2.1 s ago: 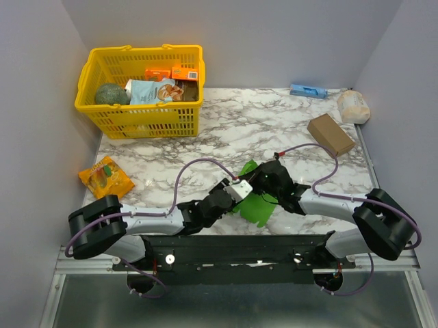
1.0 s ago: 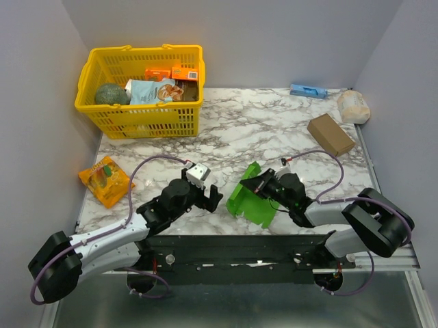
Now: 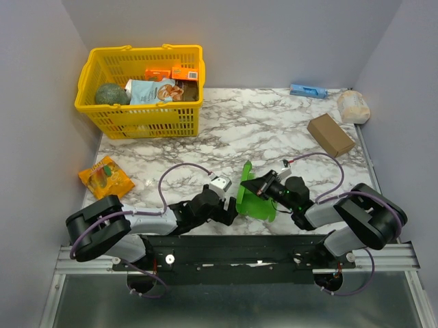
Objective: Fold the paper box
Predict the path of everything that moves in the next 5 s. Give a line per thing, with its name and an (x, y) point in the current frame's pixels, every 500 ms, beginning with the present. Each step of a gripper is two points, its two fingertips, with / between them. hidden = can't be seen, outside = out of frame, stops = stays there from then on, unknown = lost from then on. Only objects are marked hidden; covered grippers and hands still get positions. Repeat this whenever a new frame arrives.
green paper box: (255, 196) (259, 197) (262, 196) (264, 196) (264, 196) (265, 196) (264, 197) (262, 198) (260, 200) (252, 201) (247, 219)
robot's left gripper: (221, 203)/(238, 212) (227, 201)/(243, 210) (233, 200)/(248, 208) (235, 197)/(250, 205) (238, 196)/(252, 204) (241, 194)/(254, 201) (243, 192)/(252, 197) (238, 192)/(243, 194) (234, 191)/(239, 193) (225, 192)/(230, 195) (231, 202)/(234, 206)
robot's right gripper: (242, 182)/(242, 182) (246, 184)/(246, 184) (251, 182)/(251, 182) (252, 180)/(252, 180) (253, 181)/(253, 181) (253, 181)/(253, 181) (255, 181)/(255, 181) (254, 182)/(254, 182) (254, 183)/(254, 183) (255, 176)/(262, 184) (256, 182)/(271, 175)

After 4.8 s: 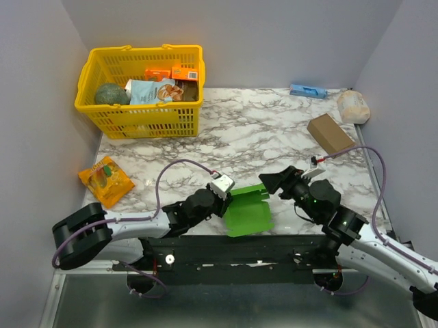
green paper box: (248, 210) (245, 235) (245, 236) (243, 235) (244, 226) (245, 221) (232, 208) (224, 207) stops
robot's left gripper: (229, 194)/(233, 198) (231, 213)/(233, 217) (231, 215)/(233, 220) (229, 213)/(232, 217) (219, 194)/(233, 209) (191, 186)/(208, 190) (188, 178)/(207, 180) (188, 177)/(206, 180) (186, 174)/(205, 176) (200, 172)/(215, 178) (214, 175)/(221, 179)
robot's right gripper: (261, 175)/(274, 177) (250, 202)/(262, 188) (247, 222)/(254, 208) (248, 218)/(250, 214) (249, 210)/(252, 206) (252, 206)/(255, 202) (241, 193)/(243, 189) (235, 181)/(235, 181) (233, 185)/(236, 182) (234, 190)/(246, 183) (231, 194)/(243, 192)

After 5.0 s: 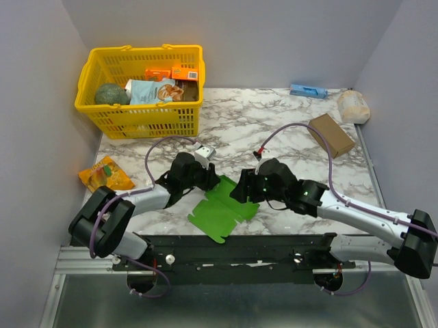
green paper box: (222, 208) (226, 208) (225, 202) (225, 198) (226, 197) (228, 195) (230, 195) (231, 197) (235, 190) (235, 185) (236, 187)
robot's left gripper: (215, 176)/(220, 179) (218, 180)/(218, 180) (207, 175)/(207, 175) (203, 172)/(203, 172) (204, 173)/(204, 173) (205, 174)/(205, 174) (211, 179)/(211, 179) (211, 179)/(211, 179) (209, 178)/(213, 180) (199, 170)/(220, 181) (190, 181)/(209, 186)
robot's right gripper: (231, 194)/(243, 192) (228, 193)/(238, 199) (227, 173)/(233, 186) (232, 168)/(234, 177) (233, 169)/(233, 170) (231, 169)/(231, 169) (232, 165)/(232, 168) (233, 166)/(234, 172) (232, 168)/(232, 168) (232, 165)/(232, 165) (232, 169)/(232, 169)

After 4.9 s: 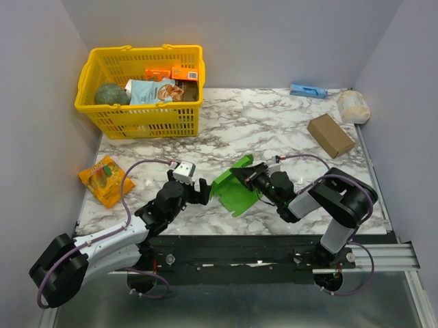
green paper box: (236, 187) (238, 189) (240, 191) (242, 191) (244, 191) stops
robot's left gripper: (190, 179)/(210, 185) (185, 181)/(205, 182) (189, 189)/(207, 191) (204, 192)/(220, 198) (208, 186)/(223, 191) (211, 185)/(226, 190) (213, 185)/(227, 190) (214, 184)/(228, 188) stops
robot's right gripper: (231, 169)/(231, 169) (235, 173)/(235, 173) (236, 173)/(236, 173) (236, 173)/(236, 173) (237, 174)/(237, 174) (238, 173)/(238, 173) stops

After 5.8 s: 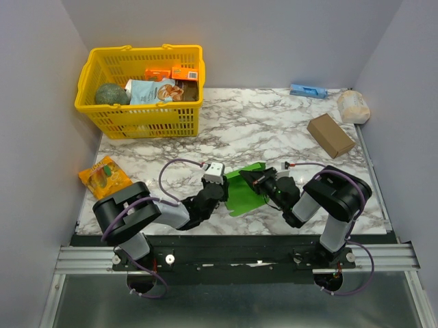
green paper box: (245, 189) (245, 189) (246, 189) (245, 190) (243, 192) (242, 193) (242, 194) (242, 193) (228, 191) (224, 199) (222, 202)
robot's left gripper: (220, 180)/(227, 181) (220, 179)/(224, 179) (219, 178)/(222, 178) (219, 177)/(222, 177) (219, 179)/(221, 179) (219, 182)/(220, 182) (219, 181)/(220, 181) (216, 181)/(217, 181) (204, 184)/(205, 184) (210, 185)/(210, 185) (212, 187)/(212, 187)
robot's right gripper: (240, 172)/(240, 172) (240, 173)/(240, 173) (241, 174)/(241, 174) (242, 174)/(242, 174) (241, 176)/(241, 176) (241, 177)/(241, 177) (241, 177)/(241, 177) (243, 178)/(243, 178) (248, 174)/(249, 176) (260, 172)/(269, 169) (252, 205)/(264, 194)

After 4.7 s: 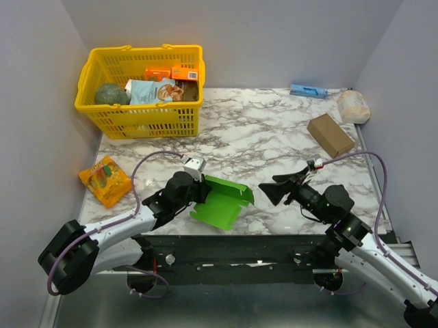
green paper box: (222, 202) (222, 202) (222, 203) (222, 201) (223, 198) (223, 198) (220, 194) (216, 196) (214, 199) stops
robot's left gripper: (210, 187)/(210, 187) (212, 188)/(212, 188) (213, 190)/(213, 190) (208, 186)/(215, 189) (202, 178)/(212, 181) (209, 179)/(215, 180) (211, 179)/(211, 179) (199, 183)/(199, 183) (196, 183)/(196, 183) stops
robot's right gripper: (260, 184)/(272, 177) (250, 209)/(261, 197) (245, 199)/(249, 195) (248, 193)/(248, 193) (249, 193)/(249, 193) (249, 193)/(249, 193) (246, 195)/(255, 190) (237, 178)/(251, 177) (227, 183)/(236, 185) (226, 185)/(234, 187) (226, 179)/(234, 180)

